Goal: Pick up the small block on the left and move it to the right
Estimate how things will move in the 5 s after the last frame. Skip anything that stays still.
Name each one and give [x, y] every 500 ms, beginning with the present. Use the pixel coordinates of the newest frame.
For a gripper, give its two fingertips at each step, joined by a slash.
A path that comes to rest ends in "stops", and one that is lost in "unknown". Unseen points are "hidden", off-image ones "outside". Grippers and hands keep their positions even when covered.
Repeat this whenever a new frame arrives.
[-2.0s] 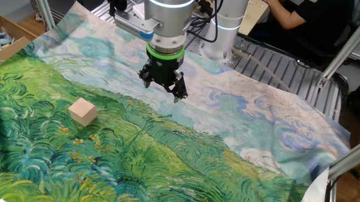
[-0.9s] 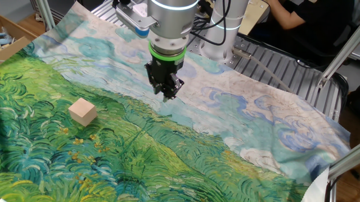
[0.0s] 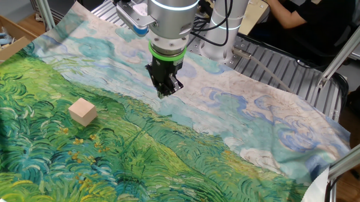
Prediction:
gripper: [162, 95]/[162, 95] [162, 95]/[162, 95] [155, 91]/[155, 91] [142, 90]/[142, 90] [128, 88]/[128, 88] [119, 84]/[119, 84] [112, 81]/[112, 81] [109, 79]/[109, 79] [102, 78]/[102, 78] stops

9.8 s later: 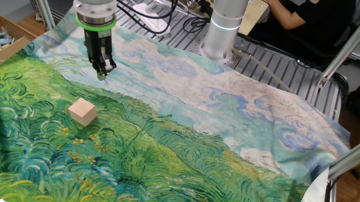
gripper: [101, 78]/[101, 78] [91, 73]/[91, 73] [78, 73]/[78, 73] [77, 74]/[77, 74] [79, 74]/[79, 74] [76, 80]/[76, 80] [78, 89]/[78, 89] [79, 94]/[79, 94] [80, 99]/[80, 99] [82, 101]/[82, 101] [82, 101]/[82, 101]

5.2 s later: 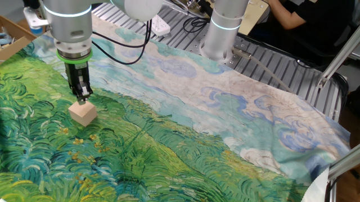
gripper: [83, 103]/[82, 102] [84, 105]/[82, 100] [85, 108]/[80, 96] [90, 109]/[75, 90] [92, 108]/[73, 91] [96, 107]/[73, 93] stops

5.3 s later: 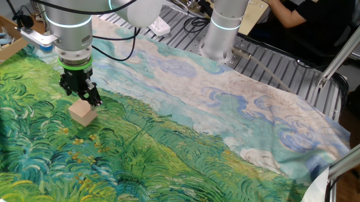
small wooden block: [83, 112] [83, 112] [83, 112] [83, 112] [83, 112] [83, 112] [82, 111] [81, 111] [81, 109] [81, 105] [84, 103]
gripper: [94, 109]/[72, 95] [94, 109]/[71, 95] [94, 109]/[71, 95] [95, 109]/[72, 95] [95, 112]/[73, 99] [95, 113]/[74, 100] [93, 113]/[77, 103] [92, 113]/[79, 105] [92, 112]/[79, 104] [91, 107]/[78, 99] [95, 104]/[82, 95]

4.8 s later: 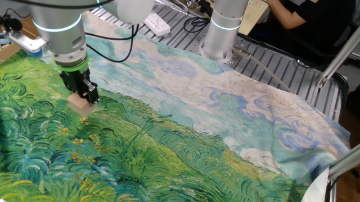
small wooden block: [82, 103] [89, 104] [102, 105] [105, 107] stops
gripper: [93, 104]/[80, 96] [99, 106]/[86, 97] [112, 107]/[100, 97] [115, 109]/[103, 99] stops

